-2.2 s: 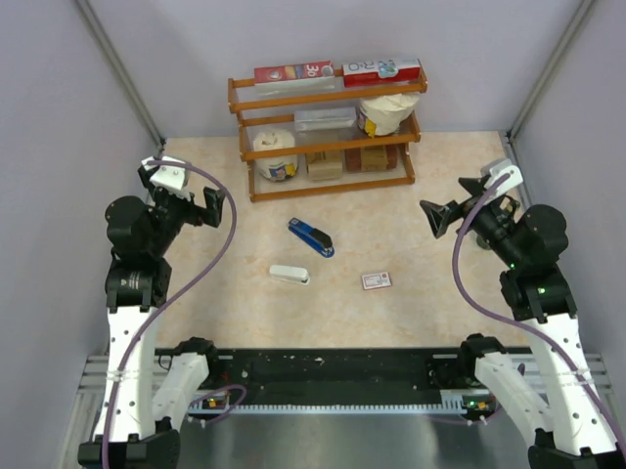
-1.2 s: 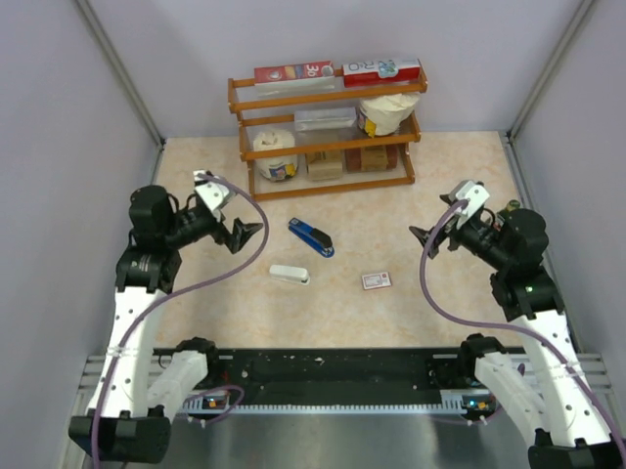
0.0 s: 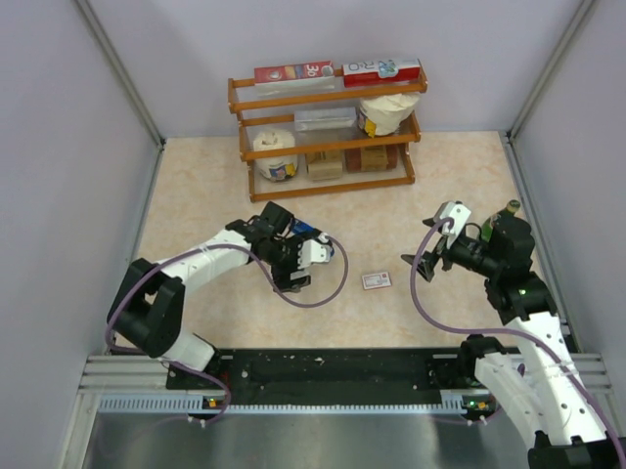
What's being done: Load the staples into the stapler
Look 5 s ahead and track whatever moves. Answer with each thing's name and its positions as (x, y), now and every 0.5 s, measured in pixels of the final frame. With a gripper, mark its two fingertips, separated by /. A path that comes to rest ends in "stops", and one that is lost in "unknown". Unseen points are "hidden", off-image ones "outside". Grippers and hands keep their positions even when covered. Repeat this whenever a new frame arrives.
white stapler: (290, 274) (290, 275) (294, 272) (308, 262) (321, 258) (324, 259) (321, 258) (316, 255) (310, 251) (305, 249) (303, 249)
robot's left gripper: (299, 262)/(299, 291) (300, 271)/(299, 280) (301, 269)/(301, 279) (315, 256)/(315, 267) (327, 246)/(327, 257) (330, 247)/(330, 257) (330, 245)/(330, 255) (323, 238)/(324, 249) (318, 230)/(319, 242) (320, 227)/(321, 238) (314, 227)/(316, 238)
robot's right gripper: (402, 254)/(422, 222) (401, 256)/(422, 223) (401, 256)/(421, 224) (390, 264)/(402, 233) (358, 252)/(361, 226) (345, 261)/(345, 246) (343, 265)/(342, 254) (339, 268)/(338, 259) (328, 268)/(327, 263) (315, 274)/(315, 269) (317, 274)/(316, 265)

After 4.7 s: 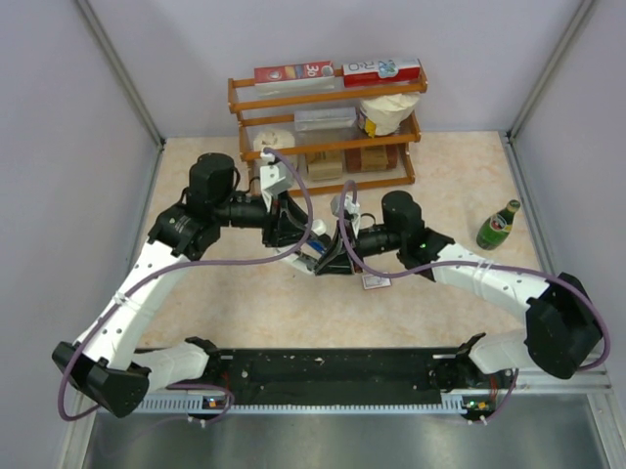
white stapler: (303, 248) (302, 250) (302, 249) (305, 252) (306, 253) (307, 253) (309, 254) (311, 256) (317, 259) (321, 261) (321, 257)
robot's left gripper: (316, 225)/(318, 236) (314, 232)/(316, 242) (315, 231)/(317, 241) (317, 234)/(318, 244) (318, 237)/(320, 247) (320, 238)/(321, 247) (320, 239)/(321, 249) (320, 238)/(322, 250) (323, 232)/(325, 265) (329, 253)/(330, 269) (329, 248)/(331, 263)
robot's right gripper: (314, 272)/(313, 268) (322, 274)/(320, 260) (324, 271)/(323, 253) (328, 263)/(327, 237) (319, 273)/(317, 248) (313, 278)/(310, 258) (311, 274)/(310, 264) (314, 274)/(312, 264) (319, 277)/(317, 267) (320, 276)/(319, 266) (322, 270)/(321, 260)

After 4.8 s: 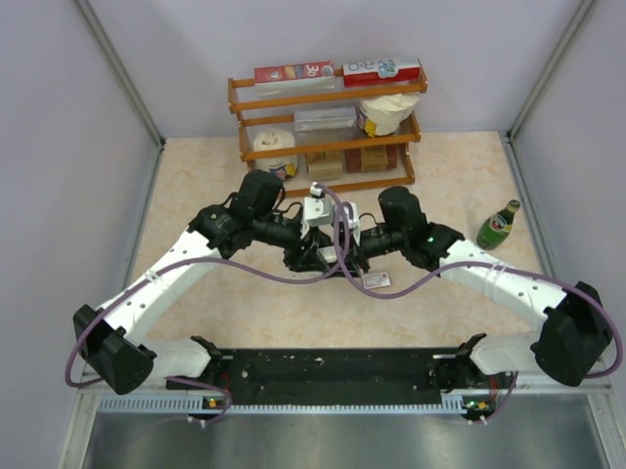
white stapler: (323, 260) (319, 251) (317, 241) (312, 230) (307, 222) (304, 219) (300, 218) (298, 226) (301, 247) (304, 268) (304, 267)
robot's left gripper: (329, 252)/(330, 267) (327, 240)/(328, 249) (324, 228)/(325, 237) (309, 211)/(312, 219) (301, 204)/(305, 210) (295, 199)/(299, 205) (295, 206)/(298, 213) (288, 206)/(292, 215) (294, 244)/(295, 254) (299, 252)/(299, 263) (299, 250)/(299, 260)
robot's right gripper: (321, 274)/(320, 264) (325, 267)/(324, 257) (329, 260)/(328, 250) (330, 249)/(329, 239) (329, 243)/(328, 233) (326, 241)/(326, 231) (329, 247)/(328, 235) (336, 263)/(334, 242) (349, 269)/(348, 241) (347, 271)/(347, 244) (319, 272)/(319, 250)

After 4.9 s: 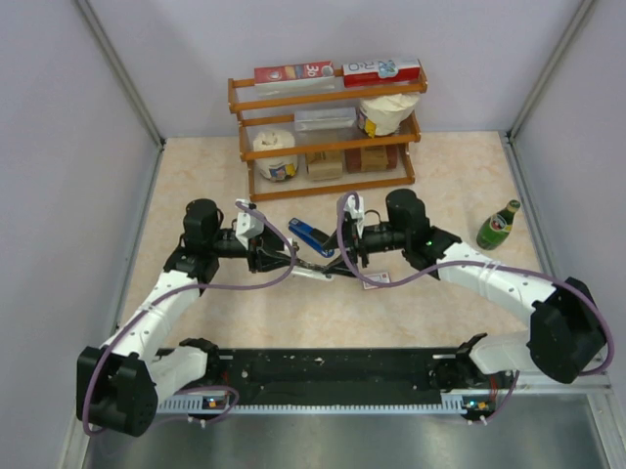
white stapler: (304, 267) (304, 267) (304, 267) (304, 267) (304, 267) (304, 267) (304, 268) (295, 263) (282, 257) (271, 251) (273, 256)
robot's left gripper: (299, 250)/(299, 260) (299, 248)/(299, 258) (300, 251)/(300, 261) (300, 250)/(299, 261) (300, 250)/(300, 261) (300, 247)/(299, 265) (296, 235)/(298, 270) (242, 213)/(262, 241) (200, 227)/(233, 246) (190, 232)/(225, 248) (191, 234)/(226, 250)
robot's right gripper: (321, 270)/(321, 249) (313, 282)/(314, 257) (309, 280)/(311, 262) (310, 280)/(310, 267) (310, 279)/(311, 269) (312, 281)/(312, 271) (313, 281)/(313, 271) (310, 269)/(312, 260) (288, 270)/(292, 261) (279, 267)/(284, 260) (279, 272)/(285, 265)

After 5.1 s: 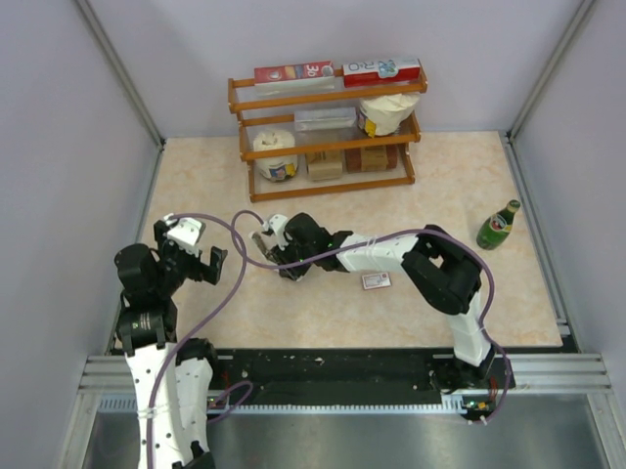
robot's left gripper: (191, 234)/(225, 250) (190, 235)/(225, 250) (190, 235)/(225, 251) (190, 235)/(224, 251) (190, 235)/(225, 251) (190, 236)/(225, 251) (198, 235)/(231, 254) (233, 240)/(256, 268) (292, 211)/(296, 247) (322, 215)/(313, 246) (323, 228)/(314, 252)
robot's right gripper: (281, 274)/(286, 267) (283, 275)/(289, 269) (283, 275)/(289, 268) (282, 276)/(288, 269) (281, 278)/(288, 268) (280, 280)/(291, 264) (304, 247)/(317, 222) (367, 236)/(390, 206) (386, 233)/(411, 206) (398, 226)/(425, 202) (402, 223)/(431, 199)

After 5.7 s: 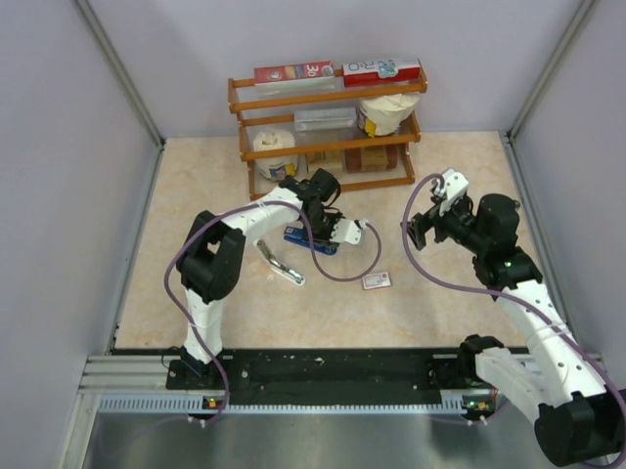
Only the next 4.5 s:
blue stapler: (311, 239) (320, 236) (330, 232) (331, 239) (329, 246) (328, 250) (324, 250) (319, 238) (323, 229) (322, 224)
robot's left gripper: (323, 236)/(320, 245) (325, 235)/(322, 244) (336, 222)/(335, 232) (334, 227)/(335, 238) (335, 238)/(336, 249) (336, 240)/(336, 251) (330, 232)/(330, 244) (322, 215)/(325, 226) (316, 184)/(319, 194) (317, 173)/(321, 184)
robot's right gripper: (402, 222)/(431, 198) (401, 222)/(430, 198) (392, 240)/(413, 213) (367, 258)/(373, 228) (346, 257)/(348, 229) (344, 251)/(345, 240) (346, 252)/(347, 246) (344, 249)/(345, 243) (344, 258)/(344, 253) (345, 261)/(346, 248)

